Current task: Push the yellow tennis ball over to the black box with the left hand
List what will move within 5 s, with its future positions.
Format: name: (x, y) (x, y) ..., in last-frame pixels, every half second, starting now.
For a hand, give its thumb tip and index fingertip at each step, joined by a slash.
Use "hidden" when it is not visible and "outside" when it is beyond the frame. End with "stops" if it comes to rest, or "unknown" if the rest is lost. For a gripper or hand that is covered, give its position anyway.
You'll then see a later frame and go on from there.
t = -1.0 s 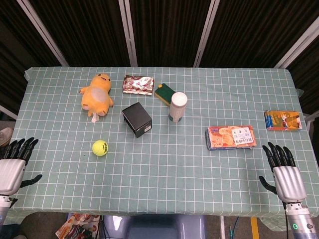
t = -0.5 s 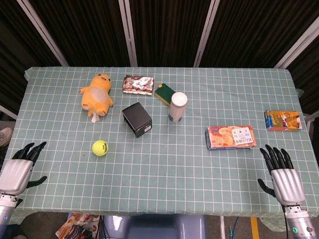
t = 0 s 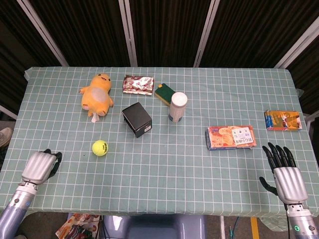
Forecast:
yellow tennis ball: (100, 148) (100, 148) (100, 148) (102, 144) (104, 140) (113, 138) (120, 137) (127, 135) (131, 128) (132, 123) hidden
left robot hand: (59, 153)/(54, 156) (79, 154)/(73, 156) (90, 153)/(85, 155) (94, 148)/(89, 150) (97, 144)/(92, 146) (105, 141)/(100, 141) (112, 142)/(108, 143) (121, 141)/(117, 141) (123, 143)/(126, 136) (124, 144)/(130, 132) (122, 146)/(129, 128)
right robot hand: (260, 178)/(263, 146) (264, 178)/(269, 146) (265, 177)/(271, 146) (265, 178)/(271, 146) (266, 178)/(272, 146) (268, 177)/(276, 145) (269, 178)/(276, 145) (271, 179)/(279, 146) (272, 180)/(280, 147) (272, 182)/(280, 149) (271, 183)/(280, 151)

